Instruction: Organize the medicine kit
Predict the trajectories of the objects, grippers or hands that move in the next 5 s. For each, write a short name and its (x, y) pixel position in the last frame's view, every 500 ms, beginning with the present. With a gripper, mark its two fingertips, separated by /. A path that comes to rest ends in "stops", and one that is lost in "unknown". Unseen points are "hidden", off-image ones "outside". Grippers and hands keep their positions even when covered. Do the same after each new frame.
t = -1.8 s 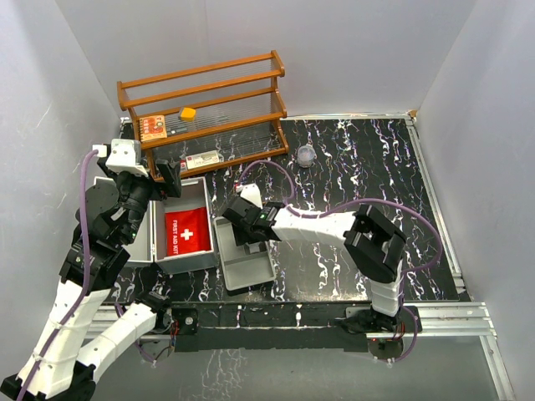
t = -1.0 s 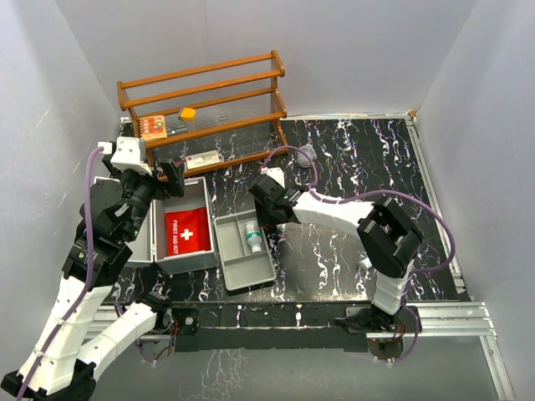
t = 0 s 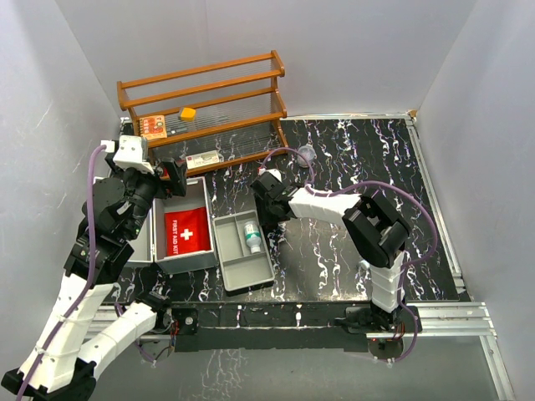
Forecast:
brown bottle with orange cap: (269, 220) (267, 203) (258, 197) hidden hidden hidden hidden (228, 245) stops
robot's left gripper: (151, 157)/(185, 160) (155, 156)/(189, 159) (161, 156)/(194, 159) (162, 157)/(194, 159) (161, 156)/(194, 159) (161, 156)/(194, 159) (160, 156)/(194, 159) (161, 157)/(194, 161) (177, 163)/(207, 172) (180, 165)/(209, 175) (181, 166)/(210, 176)
robot's right gripper: (264, 222)/(275, 220) (266, 214)/(278, 213) (254, 206)/(266, 207) (233, 230)/(245, 229) (227, 236)/(239, 235) (224, 249)/(235, 247) (225, 250)/(239, 247) (226, 231)/(243, 229) (303, 216)/(320, 222) (347, 218)/(362, 230) (372, 239)/(382, 256)

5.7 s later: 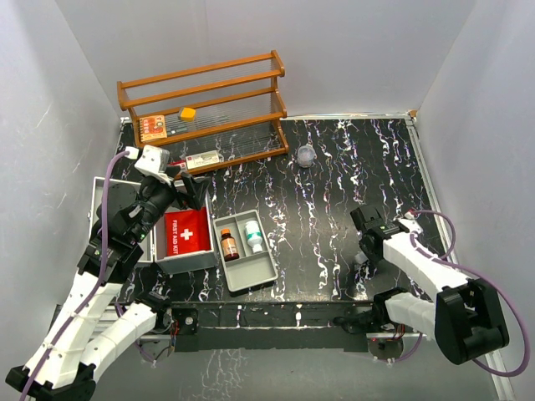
white roll with blue label: (368, 254) (322, 246) (287, 252) (260, 264) (248, 272) stops
robot's left gripper: (180, 166)/(210, 176) (183, 165)/(212, 175) (175, 168)/(205, 177) (156, 171)/(189, 180) (156, 173)/(188, 181) (167, 175)/(201, 184) (215, 194)/(236, 193) (237, 225)/(249, 222) (237, 243)/(247, 242) (240, 247)/(247, 245) (242, 249)/(246, 248)
robot's right gripper: (371, 250)/(374, 254) (324, 232)/(327, 236) (271, 241)/(276, 246) (255, 257)/(260, 263) (247, 258)/(257, 271) (257, 237)/(267, 248) (300, 212)/(311, 221) (318, 227)/(328, 236) stops

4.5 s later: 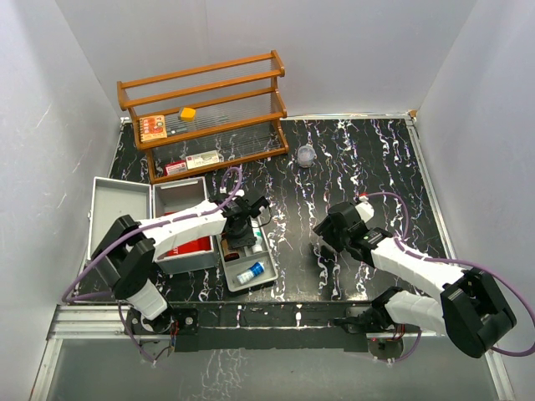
white bottle with green label: (253, 236) (254, 236) (253, 238) (255, 236) (261, 223) (267, 206) (222, 200) (191, 198) (190, 199) (190, 203) (189, 206)
brown bottle with orange cap: (228, 245) (228, 245) (226, 246) (227, 240) (233, 224) (237, 205) (192, 205) (161, 205) (161, 205) (161, 208) (161, 211)
white roll with blue label: (250, 273) (250, 273) (245, 275) (243, 272) (246, 259) (247, 242) (207, 239) (179, 238) (176, 238) (178, 240) (177, 243)
grey divided tray: (245, 251) (245, 251) (242, 252) (242, 248) (248, 232) (252, 214) (209, 213) (179, 213) (177, 213) (178, 216) (177, 219)
robot's left gripper: (240, 247)/(247, 245) (242, 249)/(246, 248) (241, 253)/(243, 253) (241, 249)/(243, 249) (255, 233)/(256, 233) (253, 216)/(254, 216) (205, 203)/(207, 203) (175, 211)/(177, 211) (177, 215)/(178, 214) (177, 217)/(179, 217) (177, 221)/(178, 221)

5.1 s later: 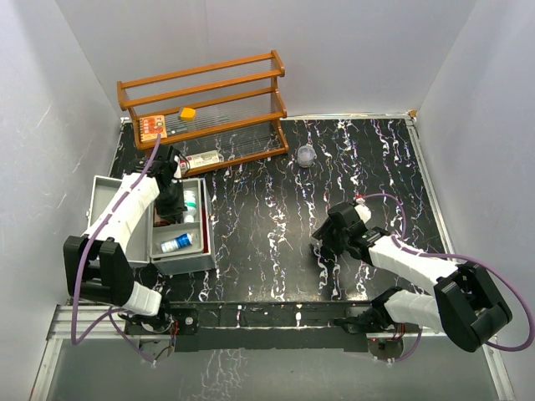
robot's left gripper: (177, 221)/(179, 221) (179, 223)/(181, 223) (177, 222)/(179, 222) (177, 222)/(180, 222) (162, 206)/(181, 202) (120, 188)/(147, 181) (72, 194)/(95, 185) (82, 196)/(102, 191) (83, 195)/(95, 193) (85, 194)/(89, 193) (92, 187)/(96, 186)
robot's right gripper: (315, 235)/(324, 242) (315, 235)/(324, 242) (315, 234)/(323, 242) (314, 234)/(322, 241) (313, 234)/(322, 241) (311, 235)/(320, 242) (304, 239)/(312, 245) (303, 242)/(310, 247) (303, 241)/(310, 247) (303, 241)/(310, 247) (291, 234)/(298, 237)

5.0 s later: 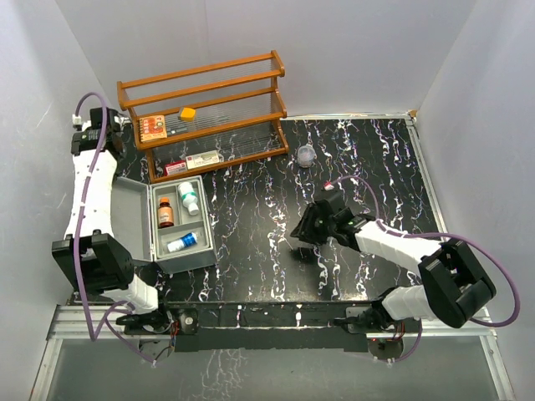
white bottle with green label: (189, 198) (204, 195) (222, 192) (233, 194) (235, 195) hidden hidden hidden hidden hidden hidden
brown bottle with orange cap: (166, 212) (181, 207) (198, 203) (207, 203) (208, 202) hidden hidden hidden hidden hidden hidden
white roll with blue label: (182, 242) (195, 238) (212, 235) (217, 236) (214, 236) hidden hidden hidden hidden hidden hidden
grey divided tray: (181, 219) (194, 214) (210, 211) (217, 211) (218, 212) hidden hidden hidden hidden hidden hidden
silver medicine case with hinged lid: (156, 222) (174, 217) (190, 214) (196, 212) (201, 212) (207, 212) (209, 213) (212, 214) (213, 215) (216, 215) (219, 215)
robot's left gripper: (92, 187)/(96, 186) (121, 174)/(125, 173) (142, 166)/(146, 165) (159, 157)/(167, 155) (178, 151)/(186, 148) (215, 165)/(224, 162) (220, 178)/(233, 174) (181, 193)/(207, 186) (182, 211)/(206, 203) (188, 214)/(209, 207) (193, 213)/(210, 207)
robot's right gripper: (292, 234)/(299, 237) (251, 231)/(259, 231) (244, 232)/(252, 232) (245, 234)/(253, 234) (243, 234)/(251, 234) (255, 235)/(263, 236) (279, 224)/(288, 227) (278, 223)/(290, 224) (271, 216)/(285, 211) (262, 224)/(274, 212) (255, 229)/(263, 215)

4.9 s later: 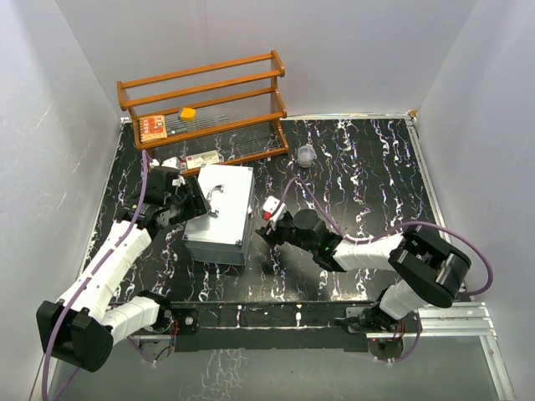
robot's right gripper: (255, 229)/(264, 215) (251, 223)/(260, 210) (253, 216)/(263, 204) (255, 210)/(264, 200) (259, 207)/(269, 198) (258, 204)/(268, 194) (255, 206)/(265, 196) (253, 198)/(264, 187) (265, 186)/(270, 184) (262, 213)/(265, 213) (259, 216)/(261, 216)

